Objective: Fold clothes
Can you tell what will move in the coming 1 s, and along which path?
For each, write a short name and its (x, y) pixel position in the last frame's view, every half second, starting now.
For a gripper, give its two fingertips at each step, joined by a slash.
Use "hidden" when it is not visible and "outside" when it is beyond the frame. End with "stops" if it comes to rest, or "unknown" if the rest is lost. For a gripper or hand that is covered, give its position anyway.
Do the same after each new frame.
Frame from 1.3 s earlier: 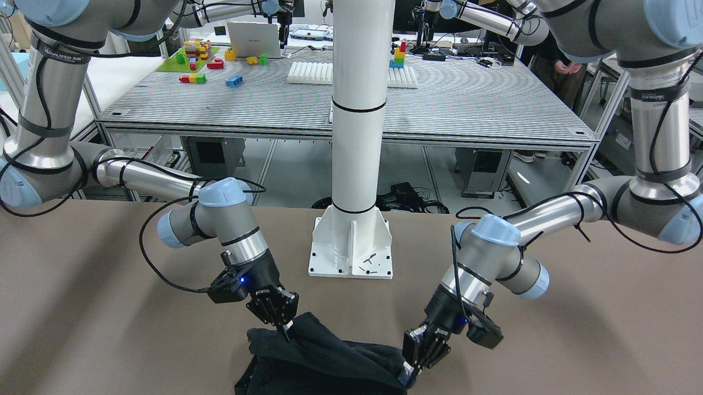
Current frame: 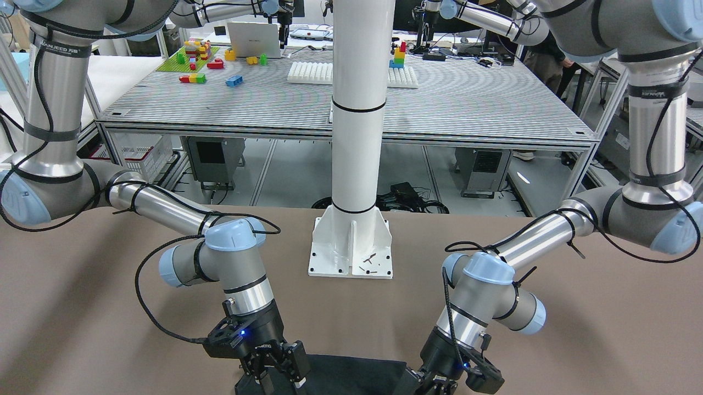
left gripper: (269, 394)/(304, 394) (245, 394)/(285, 394) (111, 394)/(151, 394)

